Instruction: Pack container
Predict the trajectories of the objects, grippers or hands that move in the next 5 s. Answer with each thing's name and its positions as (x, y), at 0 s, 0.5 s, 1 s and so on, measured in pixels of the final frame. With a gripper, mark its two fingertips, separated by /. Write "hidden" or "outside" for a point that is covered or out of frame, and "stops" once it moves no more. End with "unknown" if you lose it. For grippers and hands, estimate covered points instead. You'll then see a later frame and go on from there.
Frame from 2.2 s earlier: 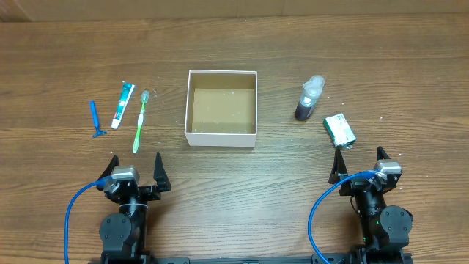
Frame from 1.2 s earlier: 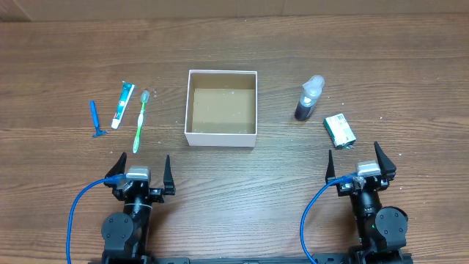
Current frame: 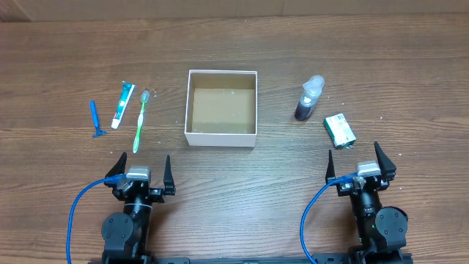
robot's right gripper: (330, 151)/(373, 143) (330, 151)/(373, 143) (326, 152)/(368, 143) (316, 109)/(356, 94) (295, 90)/(328, 82) (314, 84)/(348, 93) (325, 64)/(360, 80) (315, 57)/(347, 77) (313, 68)/(342, 89) (301, 80)/(320, 93) (313, 82)/(321, 87)

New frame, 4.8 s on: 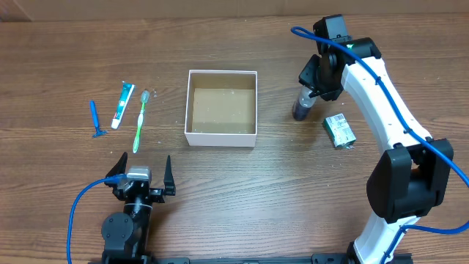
clear pump bottle with dark liquid: (306, 98) (308, 91) (309, 84) (271, 67) (227, 64) (211, 73) (207, 76) (203, 80) (204, 85) stops
robot's right gripper: (308, 83)/(319, 90) (313, 81)/(321, 85) (314, 65)/(320, 65) (266, 44)/(272, 42) (216, 45)/(222, 42) (203, 64)/(208, 59) (198, 66)/(201, 61) (194, 70)/(197, 65) (191, 77)/(197, 69) (176, 74)/(198, 48) (281, 50)/(320, 45)

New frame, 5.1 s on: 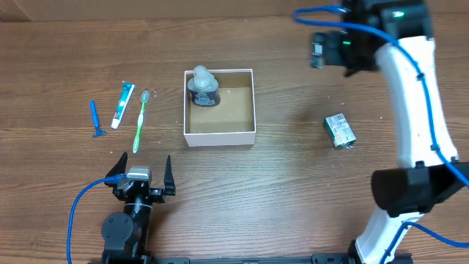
green and white soap packet: (339, 131) (339, 131) (339, 131) (339, 132) (340, 138) (305, 79) (249, 77) (238, 84) (233, 88) stops
robot's right gripper: (317, 63)/(357, 67) (330, 118)/(364, 126) (323, 126)/(354, 129) (329, 134)/(349, 134) (333, 137)/(347, 140) (296, 80)/(309, 81) (241, 76)/(254, 73) (230, 87)/(243, 85) (227, 88)/(240, 87) (220, 87)/(242, 84) (225, 82)/(248, 79)

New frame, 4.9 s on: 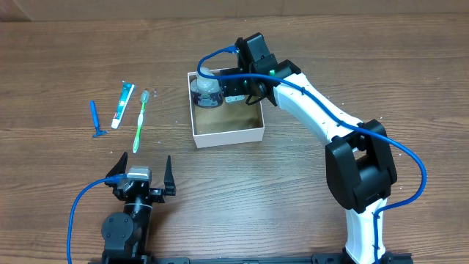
robot's left gripper: (128, 154)/(168, 157) (128, 154)/(168, 157) (128, 154)/(168, 157) (128, 154)/(168, 157) (128, 154)/(168, 157) (128, 154)/(168, 157) (128, 154)/(168, 157) (128, 154)/(168, 157) (128, 154)/(168, 157) (128, 148)/(169, 153) (127, 112)/(169, 117)
robot's right gripper: (223, 83)/(246, 80) (228, 78)/(251, 75) (259, 85)/(284, 86) (280, 114)/(305, 117) (266, 121)/(291, 122) (261, 118)/(286, 120) (298, 96)/(329, 104) (315, 81)/(348, 90) (315, 74)/(348, 83) stops

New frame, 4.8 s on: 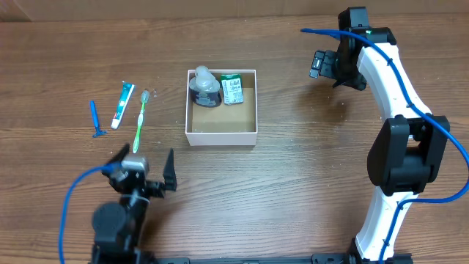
green and white toothbrush: (140, 121) (140, 121) (140, 121) (140, 121) (140, 121) (140, 121) (145, 122) (144, 114) (163, 88) (207, 82) (222, 114)
robot's left gripper: (129, 144)/(170, 149) (141, 88)/(180, 92) (137, 79)/(176, 78) (116, 115)/(148, 99) (124, 123)/(152, 112) (132, 113)/(159, 108) (137, 118)/(159, 115) (148, 122)/(148, 122) (148, 67)/(149, 67) (218, 77)/(218, 78) (232, 106)/(232, 111)

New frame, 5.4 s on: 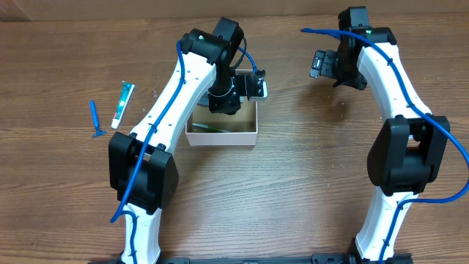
teal and white toothpaste tube: (123, 105) (123, 105) (123, 105) (123, 105) (123, 105) (126, 106) (141, 86) (183, 66) (221, 89) (218, 108) (216, 119)
robot's left gripper: (232, 101)/(233, 112) (217, 62)/(233, 86) (76, 66)/(115, 66) (101, 98)/(134, 98) (114, 108)/(141, 109) (128, 113)/(135, 113) (127, 96)/(131, 96) (189, 75)/(193, 79) (210, 96)/(215, 106) (190, 85)/(205, 100) (85, 101)/(111, 95)

